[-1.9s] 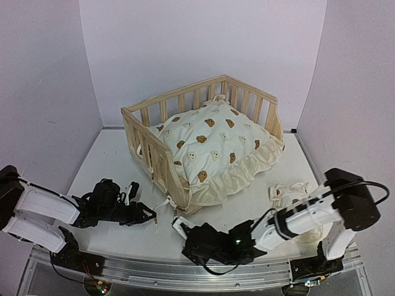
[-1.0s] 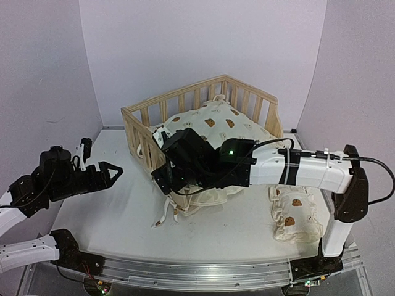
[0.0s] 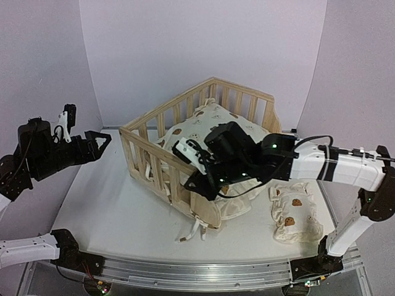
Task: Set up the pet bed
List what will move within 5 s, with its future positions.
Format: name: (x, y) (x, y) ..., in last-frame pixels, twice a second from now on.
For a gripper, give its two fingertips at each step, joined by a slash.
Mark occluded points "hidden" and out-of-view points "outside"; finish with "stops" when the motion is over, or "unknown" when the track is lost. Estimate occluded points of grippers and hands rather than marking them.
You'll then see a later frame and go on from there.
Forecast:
wooden pet bed frame: (201, 153) (203, 159) (205, 165) stops
large bear-print cushion with ties: (214, 158) (217, 162) (220, 167) stops
robot's left gripper: (92, 143)/(111, 138) (96, 148)/(116, 144) (110, 169)/(127, 163) (131, 188)/(136, 185) (147, 185)/(149, 184) (151, 186)/(152, 186) (149, 186)/(150, 184) (156, 187)/(156, 185) (157, 190)/(158, 187) (155, 185)/(155, 185) (149, 181)/(149, 181)
robot's right gripper: (186, 188)/(189, 183) (222, 209)/(224, 203) (236, 216)/(238, 208) (230, 187)/(243, 161) (180, 160)/(195, 149) (160, 175)/(166, 171) (158, 180)/(161, 179) (152, 176)/(154, 175) (156, 175)/(158, 174) stops

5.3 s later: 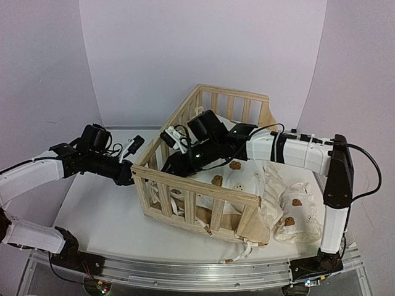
wooden pet bed frame: (206, 168) (206, 168) (206, 168) (205, 168) (203, 168) (195, 168) stops
large bear-print cushion with ties: (222, 168) (222, 168) (222, 168) (221, 168) (219, 168) (211, 169) stops
robot's left gripper: (147, 178)/(147, 178) (145, 167)/(145, 167) (137, 185)/(144, 183) (153, 186)/(155, 184) (140, 172)/(140, 172) (119, 158)/(121, 159) (112, 176)/(124, 174) (126, 184)/(133, 181) (128, 179)/(132, 178) (126, 181)/(127, 181) (82, 144)/(95, 142)
robot's right gripper: (161, 177)/(167, 176) (171, 187)/(181, 184) (172, 188)/(181, 185) (172, 187)/(180, 184) (175, 183)/(180, 181) (180, 181)/(185, 180) (179, 182)/(185, 181) (179, 183)/(184, 182) (157, 186)/(163, 183) (158, 192)/(164, 189) (163, 191)/(170, 188)

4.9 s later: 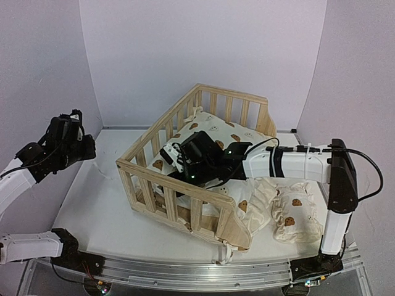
robot's left gripper: (86, 145)/(95, 144) (117, 170)/(121, 170) (141, 182)/(141, 182) (145, 187)/(145, 187) (144, 187)/(145, 187) (144, 186)/(145, 186) (119, 175)/(126, 172) (115, 180)/(118, 177) (120, 199)/(120, 197) (125, 191)/(123, 190) (137, 187)/(138, 186)
robot's right gripper: (163, 191)/(170, 188) (158, 188)/(165, 184) (152, 183)/(157, 181) (154, 197)/(159, 194) (167, 210)/(174, 207) (172, 212)/(173, 211) (156, 193)/(156, 193) (138, 167)/(139, 167) (135, 187)/(135, 187) (132, 190)/(132, 190) (138, 180)/(139, 180)

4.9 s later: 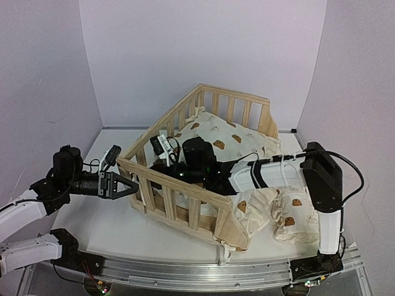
wooden pet bed frame: (197, 168) (198, 168) (201, 168) (206, 166) (206, 166) (206, 166) (210, 166) (213, 165) (212, 163) (213, 161) (221, 158)
large bear-print cushion with ties: (214, 170) (215, 170) (217, 169) (220, 168) (220, 168) (220, 168) (221, 165) (218, 162) (211, 159) (208, 156) (219, 154)
robot's left gripper: (137, 187)/(138, 186) (133, 198)/(136, 195) (136, 210)/(141, 207) (142, 208)/(147, 207) (135, 203)/(143, 201) (106, 171)/(118, 166) (97, 163)/(111, 157) (108, 175)/(121, 168) (133, 191)/(142, 185) (147, 193)/(154, 189) (149, 191)/(155, 188)
robot's right gripper: (137, 180)/(138, 180) (139, 184)/(140, 184) (143, 188)/(155, 185) (165, 174)/(187, 166) (179, 154)/(204, 136) (160, 187)/(171, 168) (168, 187)/(170, 181) (190, 202)/(189, 195) (206, 191)/(204, 185) (206, 186)/(204, 180) (200, 189)/(200, 182)

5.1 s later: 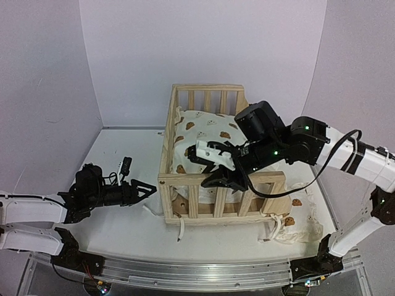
wooden pet bed frame: (222, 158) (230, 151) stops
large bear-print cushion with ties: (221, 154) (228, 147) stops
robot's left gripper: (149, 192)/(156, 189) (154, 189)/(160, 187) (154, 191)/(160, 195) (159, 199)/(165, 205) (162, 205)/(171, 211) (164, 209)/(164, 209) (163, 220)/(163, 220) (154, 210)/(170, 216) (168, 211)/(176, 216) (159, 224)/(159, 224) (150, 239)/(150, 239)
robot's right gripper: (204, 183)/(204, 176) (223, 172)/(226, 149) (189, 210)/(207, 173) (200, 250)/(223, 227) (183, 234)/(205, 221) (183, 228)/(204, 220) (187, 223)/(193, 221) (188, 227)/(188, 227) (189, 228)/(189, 228) (191, 249)/(191, 249) (210, 260)/(210, 259)

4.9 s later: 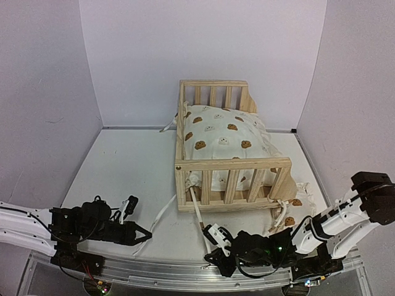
robot's left gripper: (151, 236)/(151, 236) (144, 220)/(144, 220) (149, 240)/(149, 240) (152, 236)/(152, 236) (152, 234)/(153, 234) (153, 238)/(153, 238) (158, 234)/(158, 234) (158, 230)/(158, 230) stops
robot's right gripper: (206, 259)/(206, 259) (206, 268)/(206, 268) (170, 264)/(170, 264) (139, 214)/(140, 214) (139, 214)/(145, 207) (150, 234)/(164, 222) (176, 248)/(185, 235) (161, 245)/(172, 230) (155, 233)/(166, 223) (157, 229)/(169, 222) (164, 224)/(164, 224)

